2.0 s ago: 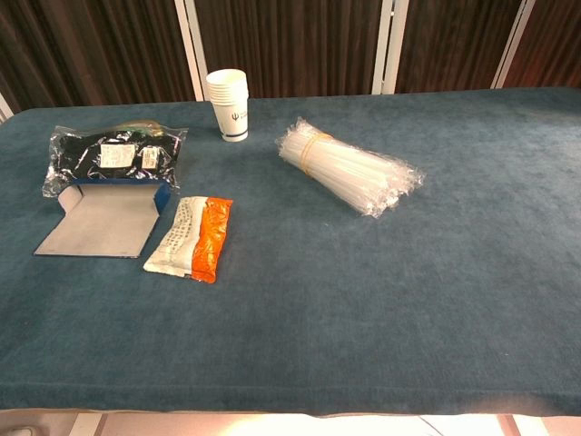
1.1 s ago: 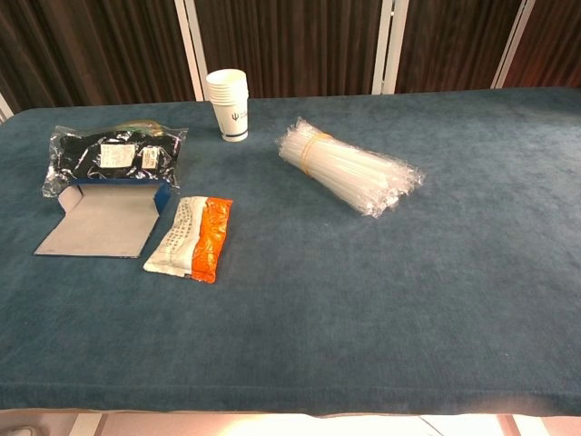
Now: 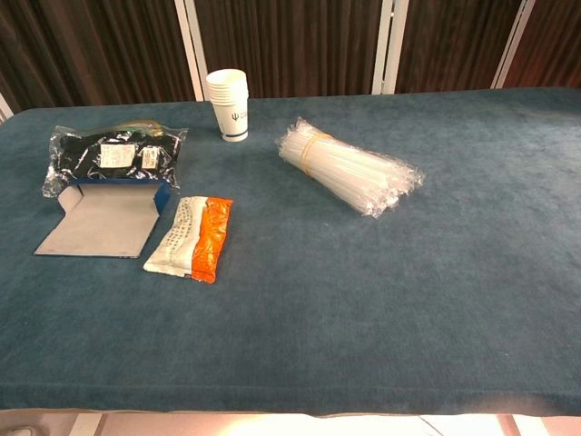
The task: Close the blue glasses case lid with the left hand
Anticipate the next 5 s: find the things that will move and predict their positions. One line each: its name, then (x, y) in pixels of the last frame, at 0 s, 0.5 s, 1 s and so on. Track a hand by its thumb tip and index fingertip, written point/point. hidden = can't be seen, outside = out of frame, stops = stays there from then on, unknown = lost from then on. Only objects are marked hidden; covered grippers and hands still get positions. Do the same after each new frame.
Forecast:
blue glasses case: (104, 218) (104, 218) (104, 218) (104, 218) (103, 218) (101, 218) (94, 217) stops
thin-framed eyeglasses: hidden hidden (68, 188) (111, 188) (99, 202) stops
left robot hand: outside outside (64, 183)/(72, 171) (108, 183)/(113, 173) (97, 196)/(100, 185) (96, 196)/(99, 186) (95, 195)/(93, 184) (95, 194)/(94, 169) (87, 209)/(102, 171) (46, 252)/(75, 203) (37, 259)/(64, 220)

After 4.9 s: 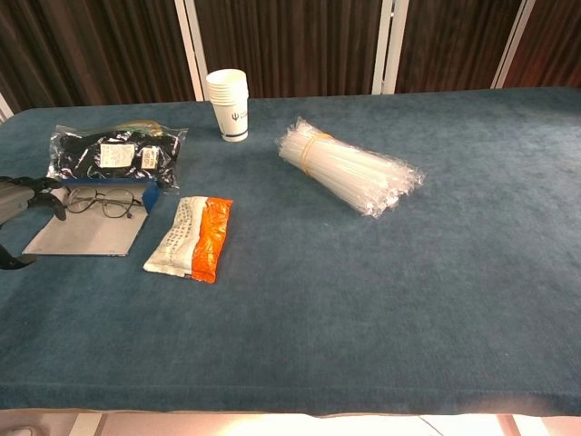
blue glasses case: (93, 217) (93, 217) (93, 217) (94, 216) (106, 211) (115, 202) (117, 195) (106, 202) (77, 221) (77, 225) (85, 222)
thin-framed eyeglasses: (101, 202) (101, 202) (100, 202) (101, 202) (113, 198) (121, 193) (122, 192) (114, 198) (86, 220) hidden hidden
black item in clear plastic bag: (115, 160) (115, 160) (115, 160) (115, 160) (117, 155) (121, 150) (121, 149) (120, 152) (118, 158) stops
left robot hand: (36, 258)/(64, 219) (42, 263)/(67, 226) (46, 261)/(67, 231) (51, 258)/(69, 232) (66, 250)/(81, 227) (75, 234)/(81, 222) (84, 218)/(86, 207) (80, 217)/(77, 205) (40, 228)/(39, 215) (44, 223)/(45, 208) (59, 214)/(59, 197)

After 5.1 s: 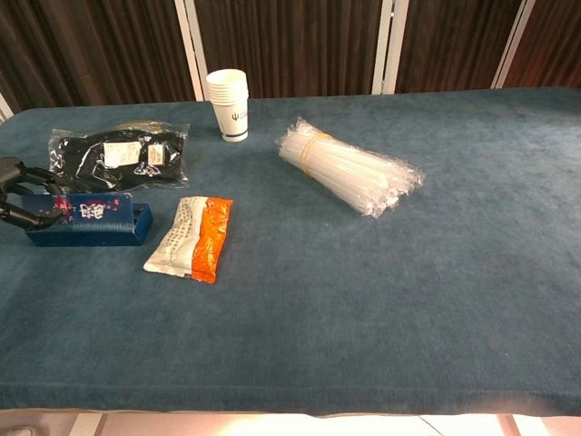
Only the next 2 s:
left robot hand: (62, 213)/(62, 195) (69, 212)/(75, 192) (69, 209)/(86, 192) (67, 205)/(90, 183) (45, 200)/(59, 134)

